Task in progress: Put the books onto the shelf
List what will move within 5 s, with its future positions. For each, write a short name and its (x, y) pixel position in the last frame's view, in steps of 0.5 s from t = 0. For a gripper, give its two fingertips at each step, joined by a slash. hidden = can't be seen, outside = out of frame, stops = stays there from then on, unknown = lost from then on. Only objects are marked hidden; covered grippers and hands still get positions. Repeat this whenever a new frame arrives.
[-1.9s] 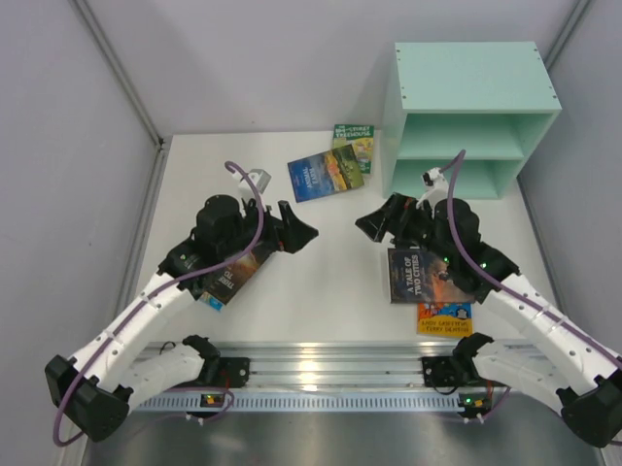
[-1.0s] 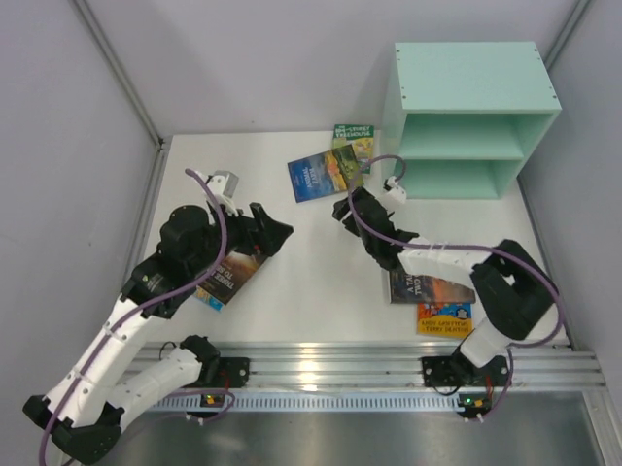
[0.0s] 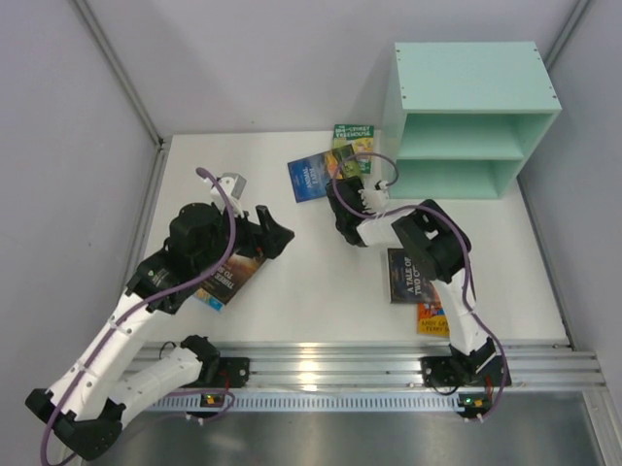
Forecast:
blue Animal Farm book: (326, 173) (329, 188) (333, 203) (357, 211) (421, 203) (458, 185) (464, 164) (470, 146) (465, 137) (453, 133) (443, 130)
robot's left gripper: (262, 227)/(292, 232) (260, 226)/(291, 230) (259, 224)/(290, 229) (247, 225)/(280, 229) (244, 226)/(276, 230) (248, 226)/(280, 230) (251, 226)/(282, 230) (258, 227)/(289, 231) (262, 222)/(293, 227) stops
robot's right gripper: (334, 180)/(341, 195) (336, 182)/(337, 186) (341, 198)/(342, 199) (364, 223)/(364, 224) (449, 200)/(449, 201) (473, 197)/(473, 198) (483, 168)/(483, 169) (487, 151)/(487, 152) (470, 142)/(469, 144) (451, 129)/(451, 130) (448, 135)/(448, 136)

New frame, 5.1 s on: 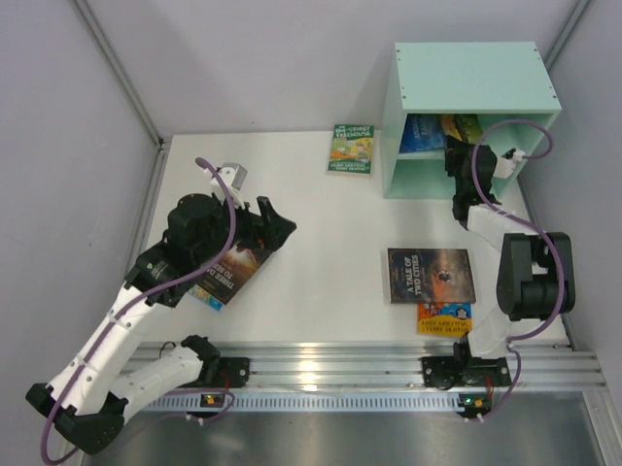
robot's left gripper: (263, 218)/(294, 223) (264, 217)/(295, 222) (266, 215)/(297, 220) (266, 215)/(296, 220) (264, 215)/(294, 220) (262, 215)/(293, 219) (269, 219)/(298, 225) (303, 248)/(326, 249) (339, 271)/(361, 271) (362, 273)/(382, 270) (373, 271)/(390, 265)
robot's right gripper: (447, 139)/(447, 140) (441, 138)/(441, 140) (440, 135)/(440, 137) (435, 133)/(436, 140) (431, 132)/(434, 144) (433, 133)/(436, 149) (468, 210)/(475, 234) (474, 255)/(485, 278) (462, 264)/(470, 276) (459, 261)/(465, 268) (457, 259)/(462, 265)

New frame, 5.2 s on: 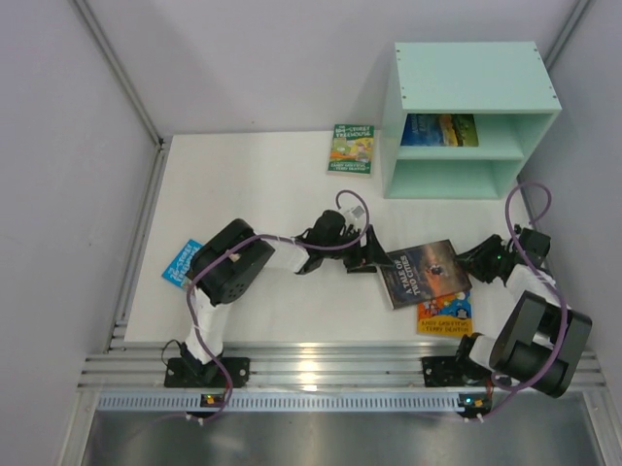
dark A Tale of Two Cities book: (425, 274) (422, 271) (419, 268) (414, 264) (413, 262) (412, 260) (414, 259) (417, 256) (420, 254) (445, 217) (469, 180)
robot's left gripper: (377, 270)/(393, 264) (383, 268)/(386, 266) (378, 264)/(381, 260) (377, 262)/(380, 258) (377, 262)/(379, 257) (377, 261)/(379, 256) (380, 263)/(382, 258) (381, 264)/(383, 259) (379, 270)/(383, 259) (360, 255)/(372, 237) (327, 233)/(349, 223)
robot's right gripper: (457, 258)/(461, 264) (454, 252)/(462, 264) (458, 235)/(472, 262) (428, 244)/(442, 270) (432, 250)/(448, 276) (429, 261)/(443, 284) (428, 258)/(434, 275) (429, 260)/(432, 271) (434, 250)/(435, 254) (458, 211)/(459, 216) (483, 182)/(483, 187)

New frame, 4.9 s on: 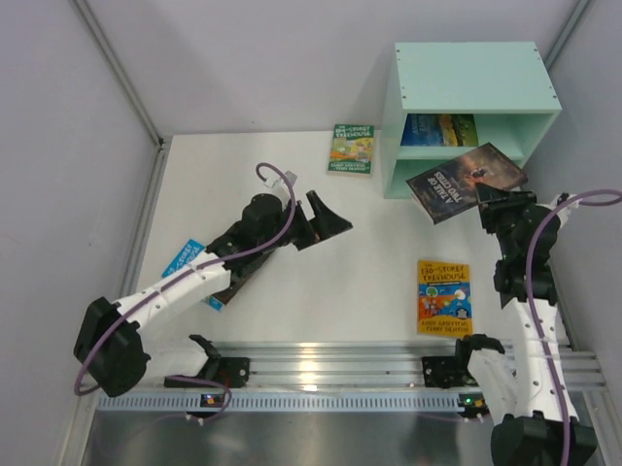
dark A Tale of Two Cities book: (467, 183) (481, 161) (486, 144) (487, 137) (476, 134) (465, 132) (456, 133) (451, 135) (451, 134) (448, 130) (442, 126)
robot's left gripper: (329, 234)/(350, 224) (321, 236)/(344, 228) (317, 232)/(340, 224) (318, 232)/(340, 224) (317, 231)/(339, 225) (314, 230)/(336, 223) stops
robot's right gripper: (480, 184)/(480, 189) (495, 163)/(495, 168) (496, 148)/(496, 153) (498, 137)/(498, 142) (485, 134)/(485, 139) (473, 128)/(473, 132) (463, 139)/(463, 145) (458, 142)/(458, 155) (455, 145)/(456, 150) (452, 139)/(452, 144) (444, 134)/(444, 139)

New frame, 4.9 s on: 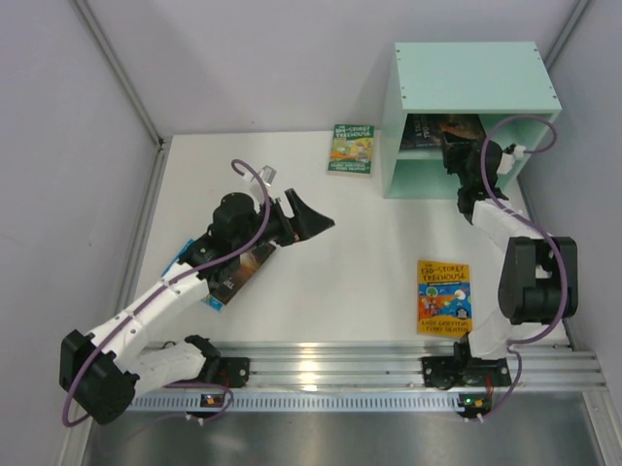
robot's right gripper: (445, 135)/(444, 139) (443, 129)/(443, 141) (438, 136)/(439, 151) (436, 141)/(437, 151) (438, 138)/(438, 144) (437, 137)/(437, 143) (436, 136)/(436, 142) (436, 135)/(436, 141) (436, 134)/(435, 141) (432, 135)/(433, 145) (430, 137)/(430, 145)

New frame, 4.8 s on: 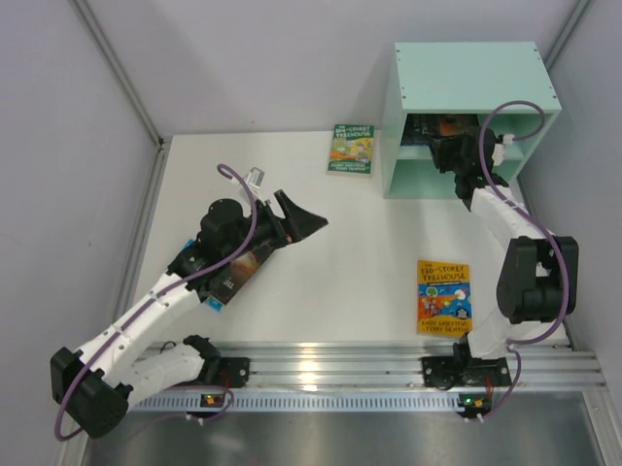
orange 130-Storey Treehouse book: (444, 298) (444, 298) (444, 298) (444, 298) (444, 298) (444, 298) (439, 300) (410, 314) (402, 319) stops
robot's left gripper: (307, 226)/(326, 219) (307, 226)/(325, 220) (306, 228)/(325, 221) (304, 228)/(324, 221) (289, 238)/(311, 235) (309, 280)/(331, 278) (320, 279)/(342, 275) (322, 282)/(344, 279) (327, 301)/(352, 301) (341, 294)/(368, 300) (363, 286)/(384, 296)
robot's right gripper: (431, 138)/(431, 145) (425, 135)/(425, 142) (424, 132)/(425, 139) (426, 134)/(426, 142) (441, 177)/(450, 189) (468, 242)/(486, 265) (456, 266)/(473, 288) (409, 273)/(425, 287) (405, 279)/(425, 291) (416, 295)/(436, 310) (425, 304)/(445, 324)

